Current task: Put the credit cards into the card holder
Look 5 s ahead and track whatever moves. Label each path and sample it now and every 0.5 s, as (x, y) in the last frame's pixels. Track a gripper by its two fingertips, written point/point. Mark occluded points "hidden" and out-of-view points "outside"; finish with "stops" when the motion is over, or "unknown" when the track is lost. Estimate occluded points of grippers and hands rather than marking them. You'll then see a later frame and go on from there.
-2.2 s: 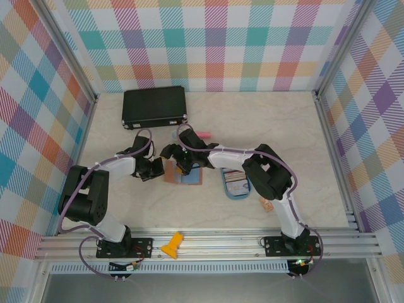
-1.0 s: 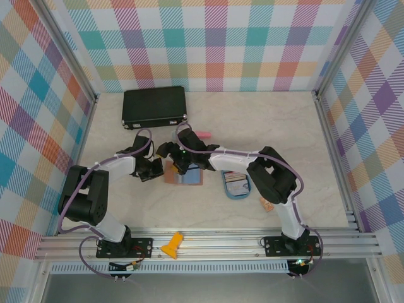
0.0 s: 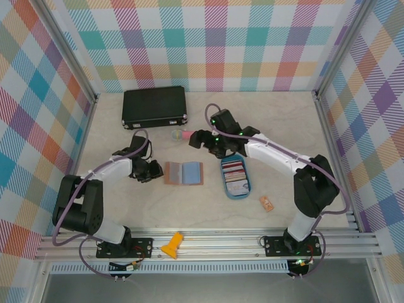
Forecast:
robot's left gripper: (156, 176)/(160, 175) (149, 168)/(160, 164) (161, 167)/(166, 166) (178, 173)/(178, 173) (174, 176)/(174, 176) (174, 173)/(174, 173) (170, 173)/(170, 173) (168, 176)/(168, 176) (165, 171)/(165, 171) (162, 173)/(163, 173) (153, 184)/(165, 177)
robot's right gripper: (192, 145)/(209, 150) (213, 149)/(229, 149) (216, 157)/(229, 149) (199, 163)/(211, 156) (196, 159)/(210, 154) (197, 162)/(211, 156) (204, 159)/(216, 153) (193, 162)/(203, 154) (179, 166)/(192, 162) (177, 160)/(192, 155) (182, 162)/(196, 156)

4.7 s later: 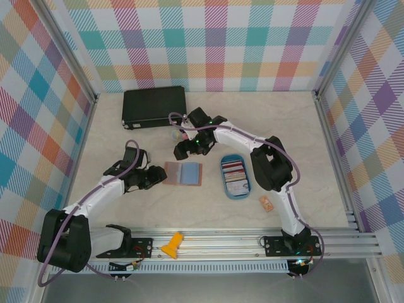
open pink card holder with blue sleeves: (182, 174) (182, 174) (181, 177) (177, 179) (173, 182) (171, 182) (171, 182) (173, 183) (176, 185) (180, 187) (184, 188)
robot's left gripper: (158, 180)/(164, 176) (150, 186)/(167, 176) (145, 185)/(163, 175) (144, 187)/(161, 175) (147, 194)/(163, 182) (146, 193)/(162, 182) (146, 193)/(162, 182) (146, 194)/(162, 183) (147, 191)/(163, 180) (150, 185)/(165, 175) (150, 189)/(163, 180)
robot's right gripper: (179, 159)/(193, 154) (183, 165)/(197, 159) (184, 181)/(197, 174) (177, 169)/(191, 164) (182, 153)/(189, 151) (180, 156)/(185, 155) (181, 156)/(187, 154) (180, 159)/(182, 159) (197, 167)/(198, 167) (200, 171)/(200, 171) (204, 171)/(218, 172)

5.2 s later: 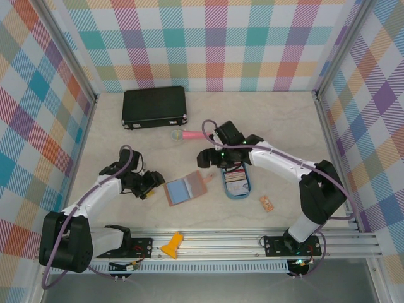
robot's left gripper: (154, 192)/(163, 184) (167, 192)/(175, 184) (171, 188)/(179, 180) (167, 184)/(175, 176) (170, 187)/(177, 180) (171, 190)/(179, 182) (171, 190)/(178, 183) (169, 192)/(175, 187) (172, 190)/(178, 185) stops
robot's right gripper: (200, 165)/(215, 164) (192, 167)/(206, 165) (193, 169)/(208, 167) (193, 176)/(208, 174) (190, 178)/(205, 176) (187, 176)/(201, 178) (178, 179)/(192, 182) (177, 177)/(190, 181) (184, 176)/(199, 178) (186, 176)/(202, 178) (187, 178)/(203, 181)

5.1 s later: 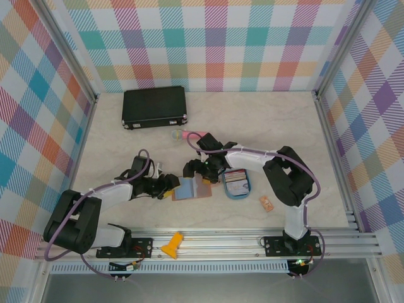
robot's left gripper: (174, 191)/(181, 185) (157, 183)/(165, 177) (152, 184)/(160, 177) (152, 186)/(161, 179) (152, 185)/(161, 178) (152, 185)/(161, 178) (153, 186)/(162, 179) (162, 187)/(170, 180) (166, 187)/(174, 181) stops
robot's right gripper: (187, 178)/(202, 181) (176, 173)/(194, 172) (176, 184)/(195, 179) (175, 187)/(193, 181) (174, 187)/(193, 182) (173, 187)/(192, 182) (176, 190)/(195, 185) (189, 184)/(207, 183) (198, 181)/(214, 181) (200, 187)/(215, 188) (199, 188)/(213, 190)

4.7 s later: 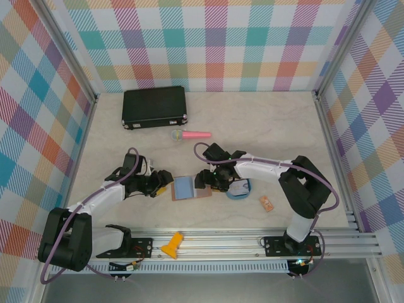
open pink card holder with blue sleeves: (191, 187) (191, 187) (190, 187) (190, 187) (190, 187) (187, 185) (183, 183) (181, 182) (179, 182) (179, 184) (181, 187)
robot's left gripper: (166, 188)/(174, 181) (167, 187)/(175, 180) (169, 187)/(176, 180) (169, 185)/(177, 179) (176, 173)/(183, 168) (178, 180)/(185, 175) (179, 189)/(186, 183) (168, 171)/(175, 165) (172, 158)/(179, 153) (182, 159)/(190, 155) (175, 170)/(182, 165)
robot's right gripper: (199, 188)/(214, 189) (198, 188)/(212, 190) (198, 189)/(211, 191) (200, 187)/(214, 188) (190, 190)/(204, 190) (191, 186)/(206, 187) (181, 170)/(194, 173) (187, 163)/(201, 165) (184, 186)/(195, 181) (192, 178)/(205, 175) (200, 176)/(214, 173)

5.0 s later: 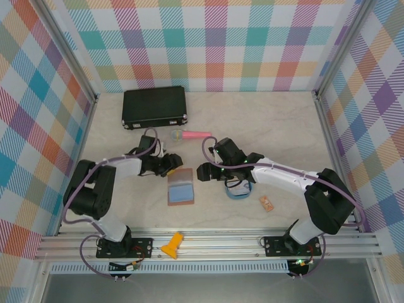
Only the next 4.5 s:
open pink card holder with blue sleeves: (181, 187) (180, 193) (180, 199) (180, 201) (186, 188) (189, 184) stops
robot's left gripper: (175, 169)/(182, 165) (168, 191)/(175, 186) (169, 172)/(177, 167) (167, 173)/(175, 167) (169, 177)/(176, 171) (171, 183)/(178, 177) (172, 180)/(179, 174) (170, 167)/(178, 161) (170, 168)/(179, 165) (170, 172)/(179, 169)
robot's right gripper: (200, 176)/(214, 173) (189, 191)/(201, 186) (179, 215)/(189, 208) (180, 211)/(192, 205) (191, 179)/(203, 175) (196, 176)/(210, 176) (220, 159)/(233, 159) (235, 163)/(243, 151) (239, 179)/(239, 166) (241, 190)/(237, 173)

